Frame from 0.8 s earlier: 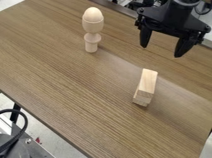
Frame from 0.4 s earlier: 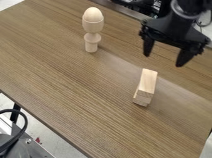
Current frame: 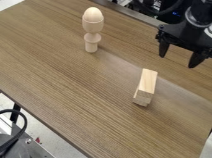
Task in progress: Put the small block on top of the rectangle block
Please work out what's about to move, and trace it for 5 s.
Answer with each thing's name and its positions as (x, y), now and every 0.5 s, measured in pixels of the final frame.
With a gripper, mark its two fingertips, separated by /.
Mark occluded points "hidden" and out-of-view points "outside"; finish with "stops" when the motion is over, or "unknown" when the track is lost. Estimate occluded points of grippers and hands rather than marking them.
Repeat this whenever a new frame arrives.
black robot gripper: (162, 57)/(190, 68) (183, 57)/(201, 67) (204, 57)/(211, 67) (211, 56)/(211, 66) (211, 60)/(211, 71) (211, 62)/(211, 73) (211, 69)/(211, 80) (211, 79)/(211, 89) (211, 78)/(211, 86) (211, 71)/(211, 78) (203, 55)/(211, 62)

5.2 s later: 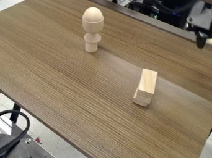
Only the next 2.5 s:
small wooden block: (211, 44) (191, 45) (169, 67) (156, 77) (153, 80) (154, 86)
black robot gripper: (200, 48)/(211, 55) (176, 50)/(197, 56) (154, 72)/(177, 78) (142, 82)/(165, 88) (140, 85)/(162, 91) (141, 91)/(162, 97)

